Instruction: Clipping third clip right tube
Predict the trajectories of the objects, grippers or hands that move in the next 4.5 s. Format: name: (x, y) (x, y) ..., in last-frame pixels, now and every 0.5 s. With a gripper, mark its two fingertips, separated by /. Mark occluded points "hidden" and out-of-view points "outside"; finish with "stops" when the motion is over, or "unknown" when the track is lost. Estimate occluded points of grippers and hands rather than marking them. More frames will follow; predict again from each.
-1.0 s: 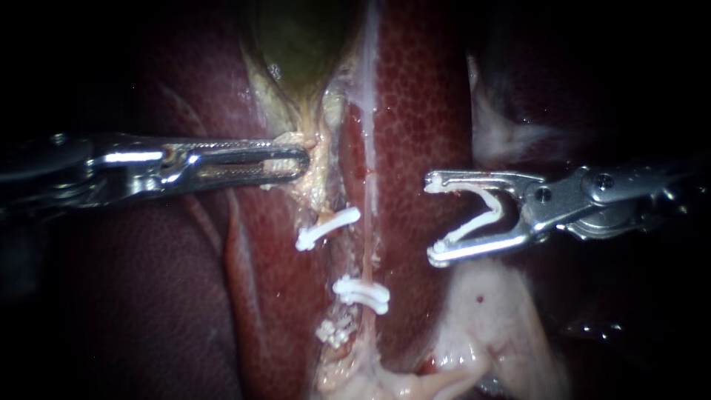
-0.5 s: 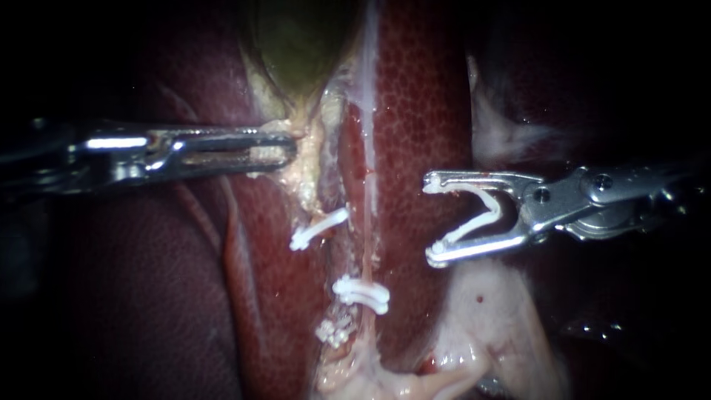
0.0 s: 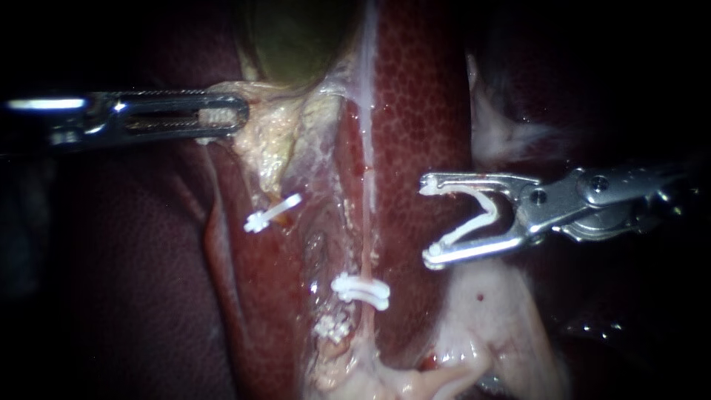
white surgical clip: (459, 218) (438, 231) (413, 246) (387, 257) (364, 257) (360, 254) (360, 253) (359, 251) stops
right gripper: (421, 181)/(424, 261) (403, 198)/(402, 272) (382, 217)/(381, 281) (363, 232)/(355, 291) (336, 234)/(332, 287) (331, 233)/(327, 282) (331, 237)/(326, 275) (329, 241)/(323, 268) (329, 246)/(325, 259) (328, 247)/(325, 257)

